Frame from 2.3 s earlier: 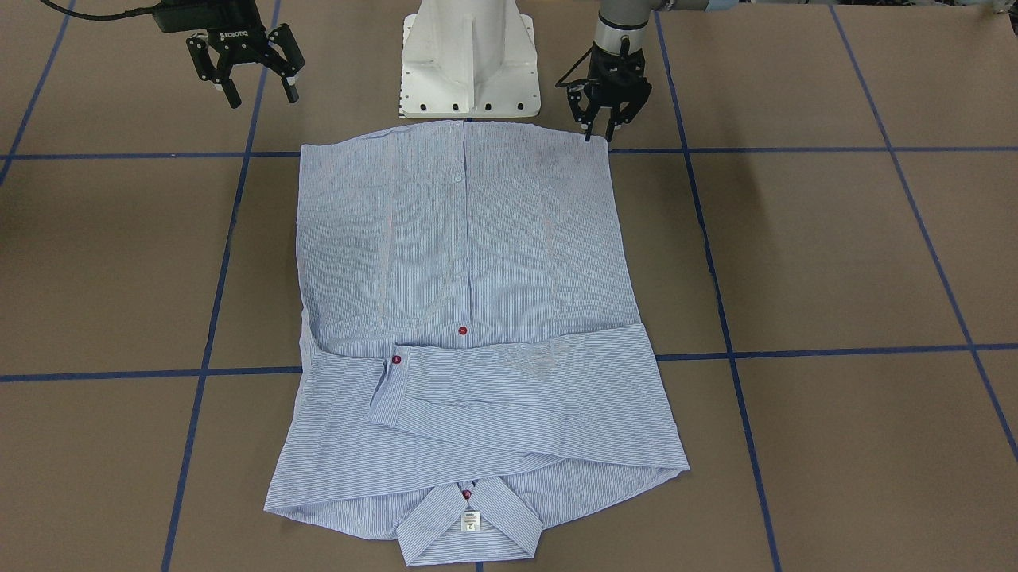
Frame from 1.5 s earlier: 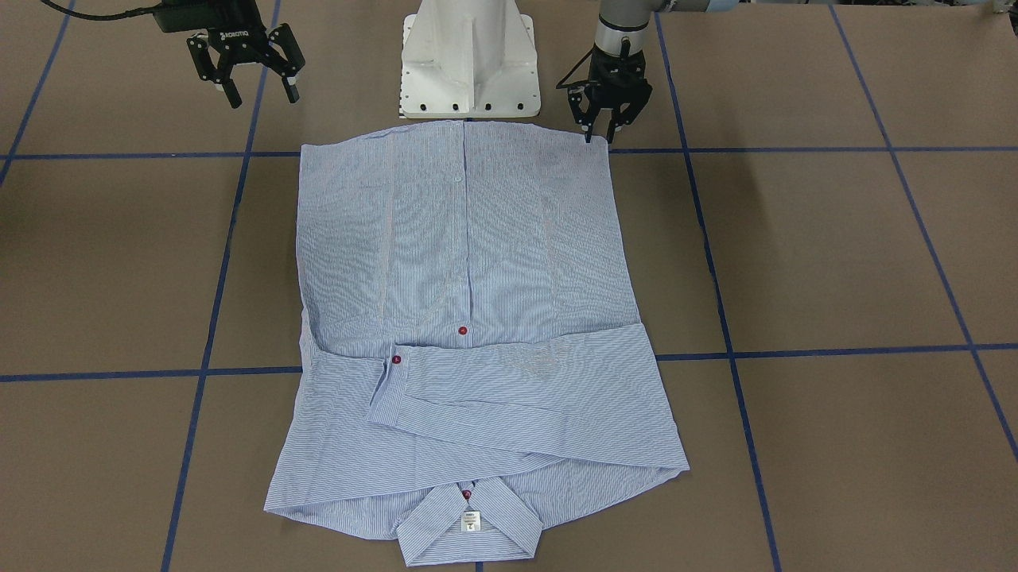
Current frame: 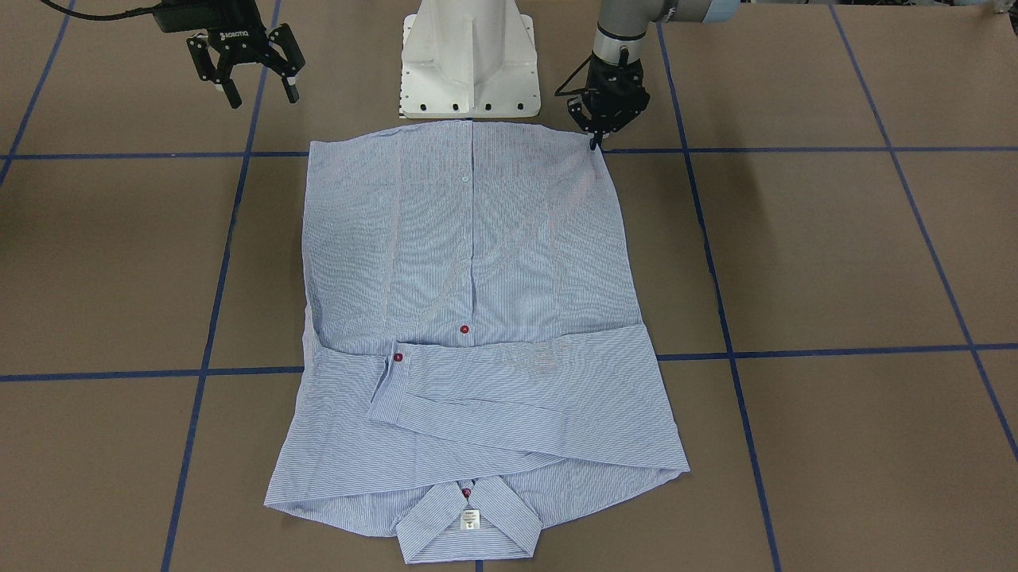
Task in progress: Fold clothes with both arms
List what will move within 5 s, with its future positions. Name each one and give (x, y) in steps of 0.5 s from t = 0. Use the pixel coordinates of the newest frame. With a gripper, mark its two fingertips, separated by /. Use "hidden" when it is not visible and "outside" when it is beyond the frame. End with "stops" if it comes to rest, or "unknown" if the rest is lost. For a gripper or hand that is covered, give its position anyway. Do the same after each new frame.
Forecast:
light blue striped shirt: (474, 337) (474, 337) (474, 337) (474, 337) (474, 337) (474, 337) (474, 337) (474, 319) (475, 278) (477, 271) (480, 293)
robot's left gripper: (595, 148)/(593, 148) (589, 142)/(588, 142) (585, 141)/(584, 141) (580, 140)/(579, 140) (580, 142)/(579, 142) (581, 142)/(580, 142) (581, 142)/(581, 142) (577, 127)/(577, 127) (589, 45)/(589, 45) (605, 61)/(604, 61) (621, 179)/(620, 179)
robot's right gripper: (293, 103)/(241, 108) (293, 109)/(240, 113) (301, 129)/(253, 134) (300, 141)/(262, 144) (307, 142)/(286, 144) (325, 147)/(305, 148) (323, 150)/(323, 150) (313, 132)/(312, 132) (300, 62)/(300, 62) (288, 49)/(287, 49) (312, 154)/(312, 154)

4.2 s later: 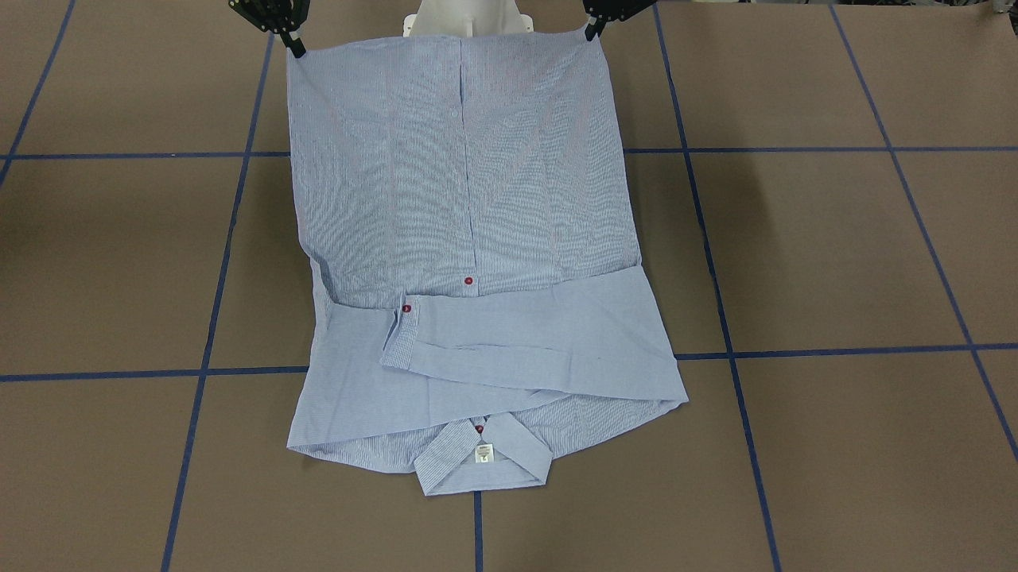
light blue striped shirt: (476, 259) (479, 281) (481, 303) (484, 327) (486, 343) (488, 346) (488, 348) (488, 348) (488, 348) (488, 348) (501, 354)
robot's left gripper: (595, 22)/(595, 22) (608, 125)/(607, 125) (639, 203)/(638, 203) (653, 279)/(652, 279) (658, 367)/(657, 368) (669, 388)/(669, 388) (684, 391)/(661, 389) (724, 348)/(663, 330) (704, 286)/(654, 267) (654, 261)/(612, 246) (630, 255)/(616, 250)
robot's right gripper: (294, 35)/(294, 35) (307, 99)/(306, 99) (302, 175)/(302, 175) (311, 243)/(310, 243) (330, 342)/(330, 342) (305, 371)/(304, 371) (319, 381)/(297, 377) (330, 350)/(265, 347) (323, 332)/(256, 331) stops

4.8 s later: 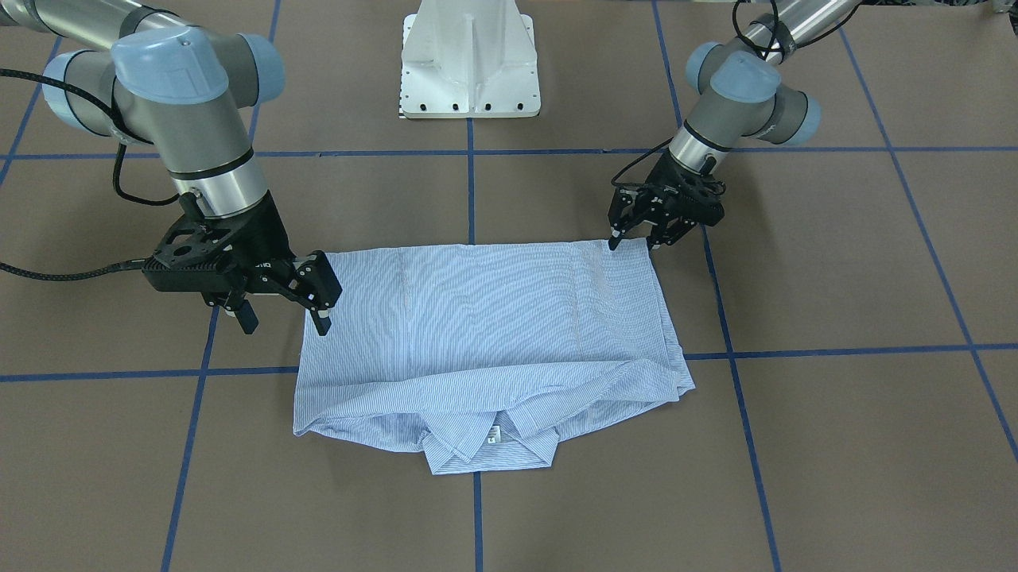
light blue striped shirt: (488, 348) (518, 362) (548, 376) (577, 391) (578, 395) (578, 399) (579, 404) (579, 404) (579, 404) (576, 401) (571, 396)
robot's left gripper: (642, 257)/(608, 245) (628, 252)/(627, 252) (696, 300)/(695, 300) (758, 451)/(757, 451) (721, 526)/(706, 524) (753, 502)/(690, 489) (767, 474)/(699, 457) (762, 470)/(695, 453) (763, 463)/(696, 446) stops
robot's right gripper: (323, 331)/(256, 330) (329, 328)/(262, 327) (346, 320)/(280, 320) (364, 307)/(300, 308) (389, 285)/(327, 286) (447, 256)/(391, 250) (469, 231)/(421, 219) (467, 246)/(424, 234) (473, 266)/(432, 254) (476, 272)/(438, 261) (467, 271)/(450, 266)

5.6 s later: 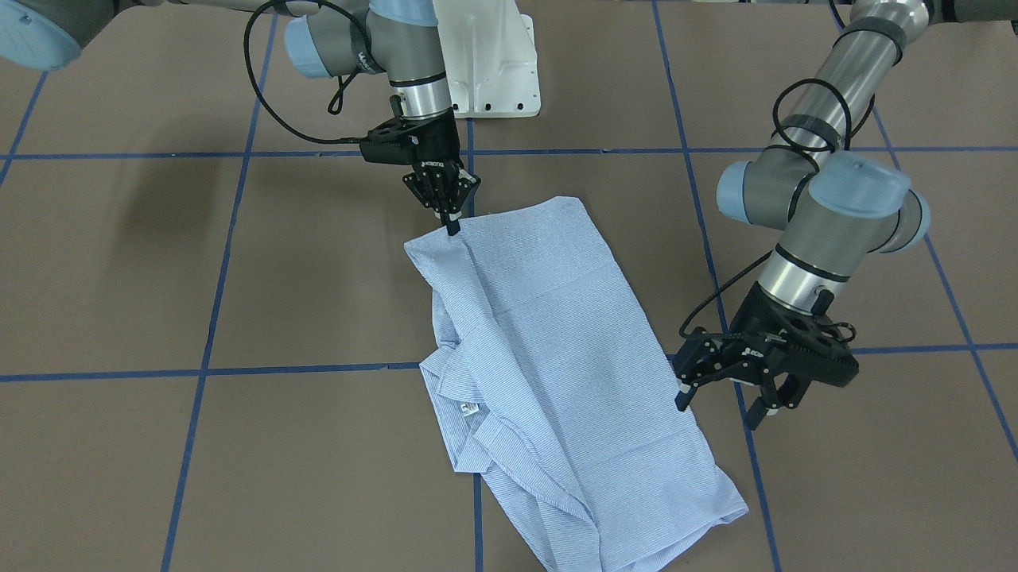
light blue striped shirt: (565, 389) (557, 379) (550, 369) (548, 368) (547, 368) (545, 368) (537, 347) (515, 274) (503, 233) (507, 254) (520, 282)
robot's left gripper: (745, 424)/(680, 406) (670, 262)/(625, 244) (616, 194)/(588, 190) (587, 179)/(568, 180) (563, 185)/(545, 188) (551, 190)/(539, 192) (538, 173)/(538, 173) (517, 99)/(516, 99) (530, 69)/(530, 69) (565, 129)/(564, 129) (586, 200)/(585, 200)
robot's right gripper: (453, 233)/(452, 233) (458, 203)/(457, 203) (454, 205)/(453, 205) (443, 215)/(442, 215) (443, 214)/(441, 214) (439, 214)/(438, 214) (426, 212)/(424, 212) (420, 123)/(418, 123) (421, 86)/(419, 87) (441, 151)/(440, 151) (459, 219)/(457, 219)

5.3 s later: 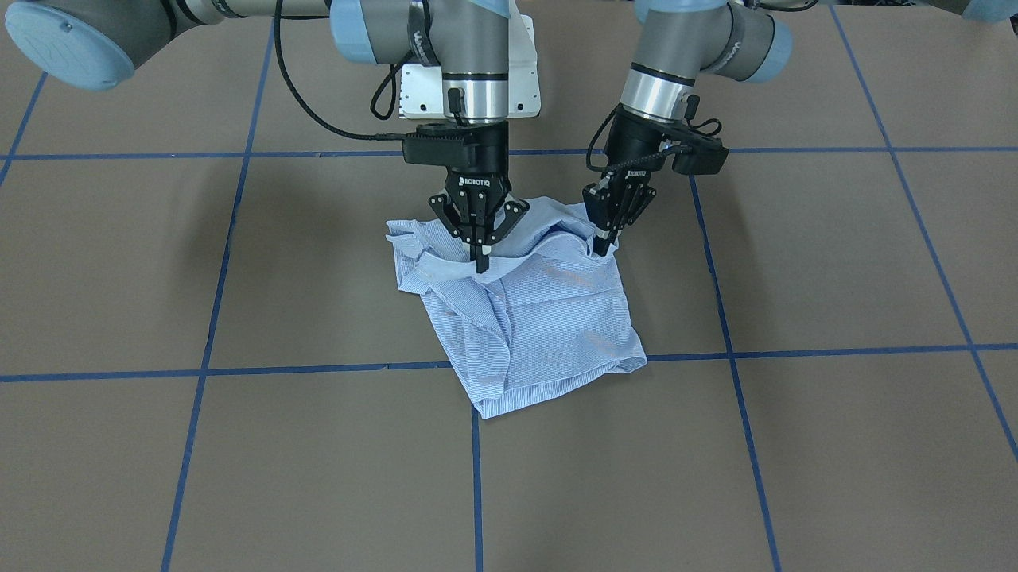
light blue striped shirt: (528, 300) (536, 315) (544, 329) (550, 340) stops
robot's left gripper: (600, 253)/(599, 253) (624, 317)/(623, 317) (632, 360)/(631, 360) (665, 376)/(640, 380) (700, 347)/(639, 343) (811, 249)/(741, 236) outside/(940, 175) outside outside outside outside
robot's right gripper: (480, 272)/(478, 272) (492, 334)/(490, 333) (486, 354)/(484, 354) (496, 372)/(455, 363) (485, 365)/(420, 355) (284, 296)/(205, 299) (4, 229)/outside outside outside outside outside

